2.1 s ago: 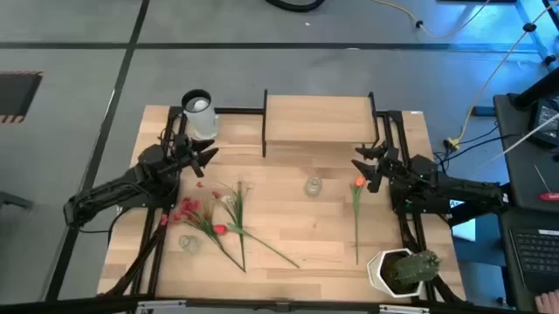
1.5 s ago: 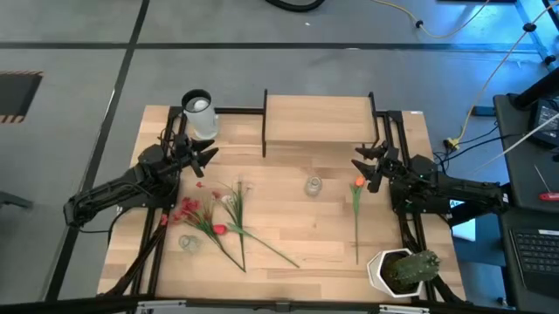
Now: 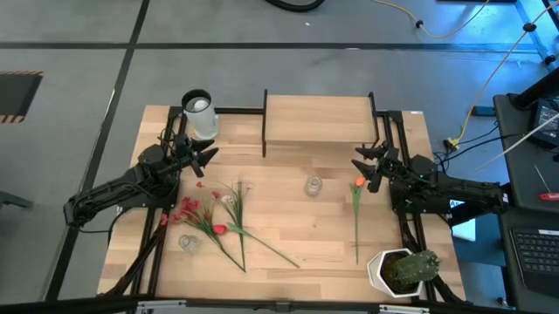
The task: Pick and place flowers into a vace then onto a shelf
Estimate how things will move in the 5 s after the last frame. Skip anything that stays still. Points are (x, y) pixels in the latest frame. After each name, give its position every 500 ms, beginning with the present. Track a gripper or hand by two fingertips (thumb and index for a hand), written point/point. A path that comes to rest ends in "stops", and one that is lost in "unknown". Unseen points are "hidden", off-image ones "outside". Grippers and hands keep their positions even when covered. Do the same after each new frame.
robot's right gripper: (352, 161)/(356, 150) (352, 161)/(356, 150) (352, 160)/(355, 150) (354, 157)/(356, 149) (363, 146)/(367, 135) (356, 146)/(365, 142) (354, 185)/(367, 182) (352, 200)/(367, 198) (352, 204)/(363, 203) (354, 203)/(362, 203) (355, 203)/(359, 203)

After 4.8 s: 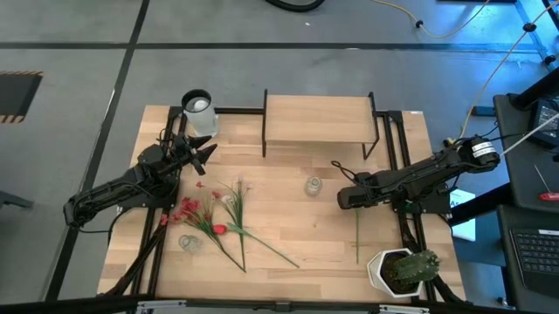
orange tulip: (357, 216) (359, 217) (340, 189) (333, 133) (316, 141) (308, 151) (304, 159) stops
robot's right gripper: (354, 203)/(360, 203) (354, 204)/(354, 204) (331, 176)/(332, 175) (328, 127)/(329, 127) (312, 135)/(312, 135) (303, 146)/(304, 145) (299, 154)/(300, 154) (298, 157)/(300, 155) (302, 166)/(307, 160) (322, 171)/(328, 165) (335, 165)/(341, 159)

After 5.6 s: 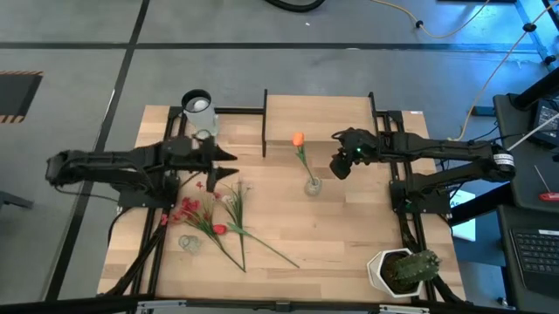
red tulip: (253, 241) (253, 241) (253, 241) (253, 241) (253, 241) (253, 238) (256, 227) (277, 205) (296, 197) stops
robot's left gripper: (238, 160)/(239, 171) (247, 187)/(245, 198) (244, 213)/(239, 224) (248, 224)/(244, 235) (251, 228)/(247, 237) (248, 232)/(247, 235) (249, 220)/(249, 220) (274, 190)/(274, 190) (292, 181)/(292, 181) stops
robot's right gripper: (332, 157)/(338, 151) (333, 157)/(339, 150) (333, 157)/(339, 152) (334, 159)/(340, 154) (334, 159)/(340, 154) (335, 163)/(341, 158) (333, 176)/(338, 172) (312, 189)/(311, 185) (310, 198)/(309, 194) (301, 200)/(298, 195) (297, 200)/(296, 199)

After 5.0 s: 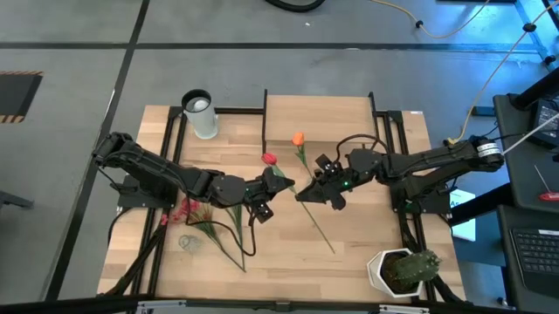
red tulip: (296, 198) (300, 186) (305, 175) (317, 149) (334, 129) (334, 139) (325, 145) (316, 151) (310, 155) (309, 156) (305, 157)
robot's left gripper: (294, 182)/(294, 182) (294, 180)/(293, 182) (284, 178)/(284, 185) (264, 167)/(267, 177) (265, 168)/(268, 177) (268, 165)/(270, 174) stops
robot's right gripper: (297, 200)/(296, 199) (297, 200)/(297, 200) (302, 187)/(302, 186) (324, 147)/(324, 147) (331, 142)/(331, 142) (332, 152)/(332, 152) (324, 153)/(324, 153) (314, 161)/(314, 161) (311, 165)/(311, 165) (309, 169)/(312, 163) (317, 177)/(319, 170)

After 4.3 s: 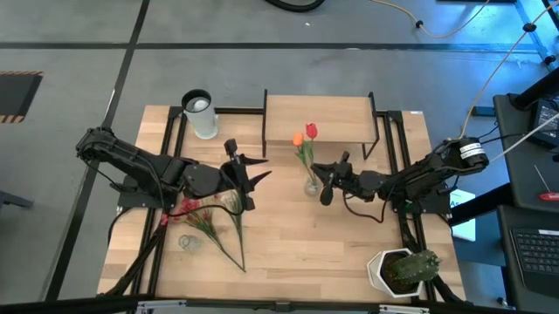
orange tulip: (304, 160) (303, 161) (303, 162) (303, 162) (303, 162) (303, 162) (303, 162) (303, 163) (303, 160) (304, 151) (337, 99)
red tulip: (311, 156) (307, 157) (304, 157) (304, 157) (304, 157) (304, 157) (304, 157) (304, 157) (304, 154) (305, 146) (342, 94)
small clear glass vase: (314, 186) (314, 186) (314, 186) (314, 186) (314, 186) (314, 186) (314, 186) (313, 187) (311, 187) (308, 183) (332, 138)
robot's right gripper: (310, 167)/(311, 165) (312, 170)/(316, 163) (324, 190)/(326, 184) (325, 191)/(327, 185) (323, 198)/(328, 187) (323, 191)/(329, 177) (316, 191)/(321, 177) (307, 190)/(313, 176) (308, 187)/(312, 179) (303, 183)/(306, 176) (328, 129)/(334, 123)

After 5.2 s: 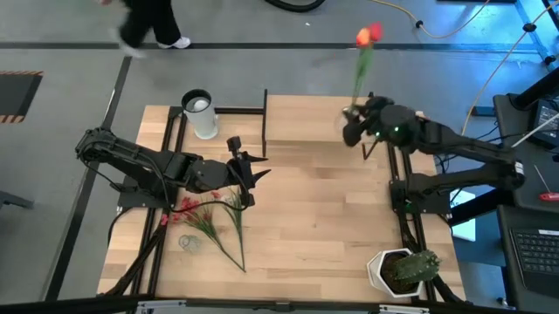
human hand on the left: (110, 2)/(105, 4) (216, 17)/(211, 22) (301, 16)/(296, 21) (369, 6)/(363, 10) outside outside outside outside outside outside outside
robot's left gripper: (268, 160)/(270, 169) (268, 160)/(270, 168) (268, 159)/(270, 168) (268, 156)/(271, 165) (268, 156)/(271, 165) (268, 156)/(271, 165) (268, 156)/(271, 165) (268, 156)/(271, 165) (268, 156)/(271, 165) (268, 158)/(270, 167) (268, 171)/(270, 180)
robot's right gripper: (343, 111)/(350, 107) (349, 105)/(357, 102) (348, 107)/(356, 104) (347, 107)/(356, 104) (346, 108)/(356, 104) (346, 108)/(355, 104) (345, 109)/(355, 105) (344, 112)/(358, 106) (345, 112)/(361, 106) (346, 118)/(358, 108) (339, 147)/(346, 131)

